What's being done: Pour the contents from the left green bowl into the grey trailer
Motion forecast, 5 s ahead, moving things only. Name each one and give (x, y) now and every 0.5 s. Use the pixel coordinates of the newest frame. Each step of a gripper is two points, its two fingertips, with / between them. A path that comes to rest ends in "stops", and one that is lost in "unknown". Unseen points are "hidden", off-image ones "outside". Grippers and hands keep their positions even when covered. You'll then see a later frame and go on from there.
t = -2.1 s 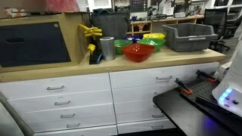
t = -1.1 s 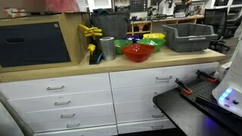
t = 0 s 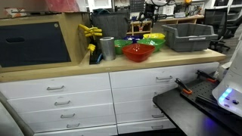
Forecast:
green plastic bowl: (121, 46) (121, 46) (121, 46) (121, 46) (121, 46) (121, 46) (120, 45) (119, 43) (118, 37) (122, 27) (131, 20)
pile of small colourful items: (119, 47) (119, 47) (119, 47) (119, 47) (119, 47) (118, 47) (118, 46) (117, 43) (116, 39) hidden hidden
gripper: (151, 28)/(141, 27) (143, 32)/(134, 31) (140, 35)/(131, 33) (137, 39)/(128, 38) (133, 41)/(124, 39) (132, 44)/(127, 44) (131, 42)/(130, 42) (130, 40)/(130, 40) (130, 33)/(130, 33) (135, 23)/(134, 22) (143, 15)/(143, 15)

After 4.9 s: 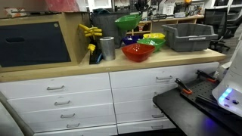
green plastic bowl: (128, 22) (139, 15) (146, 13) (151, 13) (154, 11) (161, 10) (169, 8) (176, 7) (183, 6) (190, 4) (197, 2)
pile of small colourful items: hidden hidden hidden hidden hidden (160, 12) (166, 10) (172, 9) (180, 8) (187, 6) (194, 5)
gripper: (141, 17)/(140, 17) (151, 9)/(151, 9) (161, 7)/(161, 7) (164, 7)/(163, 7) (167, 6)/(166, 6) (175, 4)/(174, 4) outside outside outside outside outside

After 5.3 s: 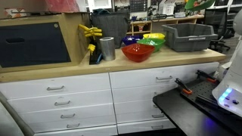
green plastic bowl: (200, 1) (196, 0) (194, 0) (195, 3) (194, 6) (193, 7) stops
pile of small colourful items: (198, 4) (194, 3) (191, 4) (193, 8) (192, 12) (191, 14) (191, 14) (191, 14) (192, 16) (193, 18) (193, 19)

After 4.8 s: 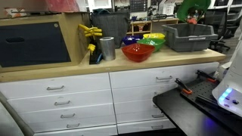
green plastic bowl: (194, 8) (192, 7) (190, 7) (190, 7) (189, 10) (178, 14) (169, 12) (158, 12) (136, 16) (118, 18) (114, 21)
gripper: outside outside outside outside outside (182, 1)/(181, 2) outside outside (147, 8)/(146, 8) (129, 11)/(129, 10) (127, 15)/(126, 15)

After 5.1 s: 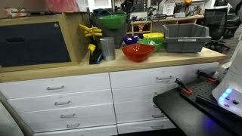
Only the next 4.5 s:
green plastic bowl: (113, 21) (112, 30) (115, 39) (116, 45) stops
gripper: (126, 18)/(126, 18) (125, 27)/(125, 27) (127, 36)/(127, 35) (127, 42)/(127, 42) (129, 41)/(125, 40) (132, 33)/(124, 32) (140, 24)/(132, 23) (154, 18)/(146, 19) (163, 16)/(154, 17) (171, 13)/(162, 14)

